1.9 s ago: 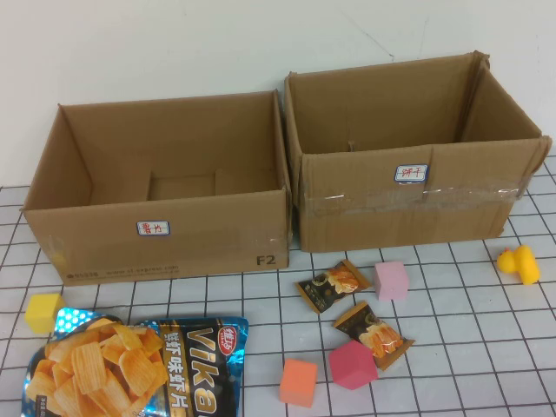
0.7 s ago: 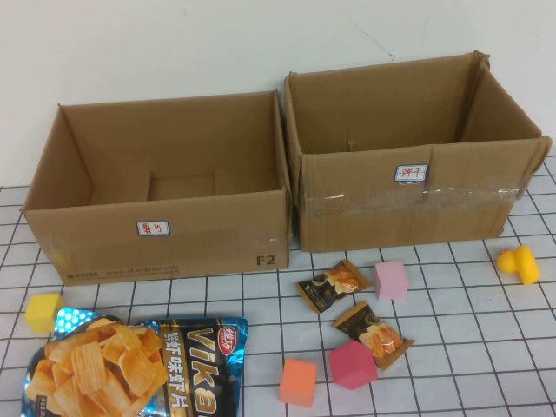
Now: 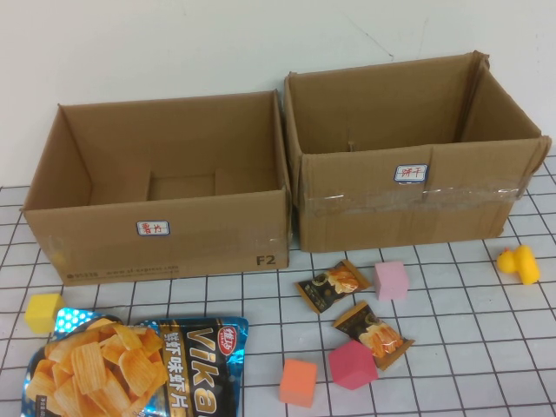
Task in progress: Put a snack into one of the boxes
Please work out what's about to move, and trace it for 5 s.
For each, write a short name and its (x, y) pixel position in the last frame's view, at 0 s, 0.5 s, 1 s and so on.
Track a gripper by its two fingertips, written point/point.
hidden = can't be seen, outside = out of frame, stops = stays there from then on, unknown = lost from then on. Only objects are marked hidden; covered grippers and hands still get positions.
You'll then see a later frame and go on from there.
blue chip bag: (135, 372) (135, 372) (135, 372) (135, 372) (135, 372) (135, 372) (135, 372) (135, 372) (135, 372) (133, 371) (168, 360)
robot's left gripper: outside outside outside outside outside outside (16, 380)/(56, 370) (9, 362)/(56, 344) (30, 370)/(71, 352) (58, 377)/(87, 362) (91, 356)/(98, 352)
robot's right gripper: outside outside outside outside outside outside (546, 391)/(546, 391) (533, 401)/(533, 401) (529, 395)/(529, 395) stops

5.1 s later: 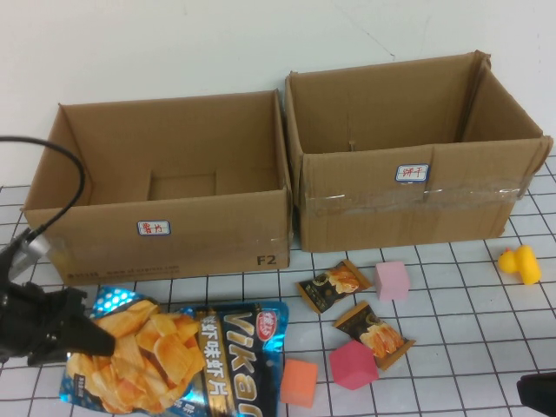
blue chip bag: (176, 357) (195, 249) (178, 120) (135, 143) (130, 186) stops
small brown biscuit packet: (374, 335) (374, 335) (374, 335) (374, 335) (374, 335) (373, 335) (372, 335) (370, 337) (367, 340) (355, 314) (335, 186)
red foam cube: (353, 365) (353, 365) (353, 365) (353, 365) (353, 365) (351, 365) (344, 367) (338, 369) (336, 370) (334, 369) (328, 366)
robot's left gripper: (103, 349)/(109, 345) (128, 259)/(133, 255) (65, 63)/(70, 58) (23, 73)/(58, 61) outside outside (20, 400)/(20, 400) (12, 392)/(13, 392) stops
robot's right gripper: (527, 391)/(527, 391) (527, 390)/(527, 390) (527, 389)/(527, 389) (525, 372)/(525, 372) (534, 311)/(534, 311) (427, 319)/(427, 319) (378, 348)/(393, 317) (350, 349)/(368, 320) (359, 359)/(372, 327) (350, 361)/(357, 335) (321, 175)/(333, 145)

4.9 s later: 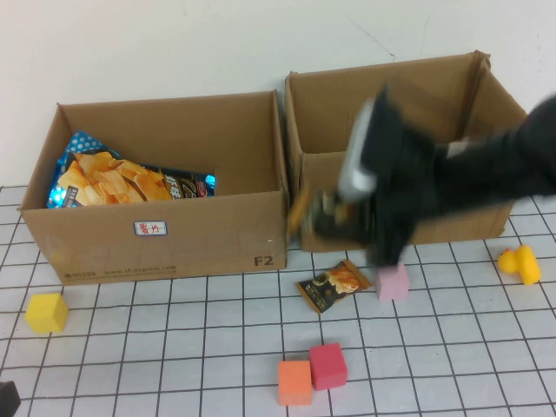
small brown biscuit packet: (324, 214) (379, 76) hidden hidden hidden hidden hidden hidden hidden hidden hidden
small brown biscuit packet: (333, 286) (333, 286) (333, 286) (333, 286) (333, 286) (333, 297) (334, 309) (334, 316) (333, 316) (333, 313) (335, 233)
robot's left gripper: (13, 392)/(13, 392) (12, 393)/(12, 393) (12, 393)/(12, 393) (9, 388)/(10, 388) (20, 391)/(20, 391) (33, 392)/(33, 392) (36, 390)/(36, 390) stops
robot's right gripper: (321, 238)/(329, 209) (368, 87)/(395, 63) (336, 105)/(369, 77) (343, 276)/(340, 260) (361, 327)/(346, 284) (341, 318)/(325, 268) (338, 332)/(325, 286) (338, 335)/(328, 299) (338, 340)/(331, 305) (339, 330)/(334, 304) (341, 249)/(338, 229)

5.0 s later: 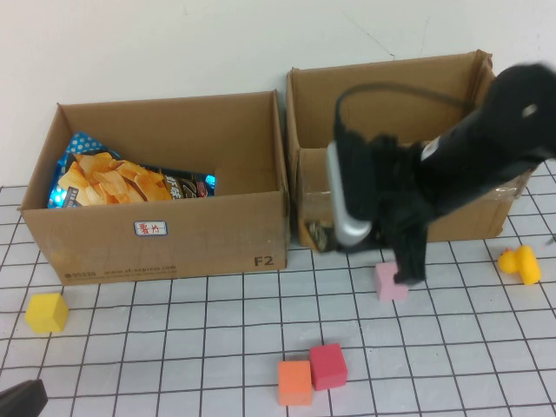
small brown biscuit packet: (335, 233) (339, 116) hidden hidden hidden hidden hidden hidden hidden hidden hidden
robot's left gripper: (40, 389)/(40, 389) (40, 389)/(40, 389) (42, 390)/(42, 390) (47, 391)/(47, 391) outside outside outside outside outside outside outside
robot's right gripper: (341, 249)/(338, 229) (347, 132)/(350, 108) (346, 87)/(379, 58) (336, 31)/(355, 14) (378, 148)/(378, 148) (541, 269)/(541, 269) outside outside outside stops

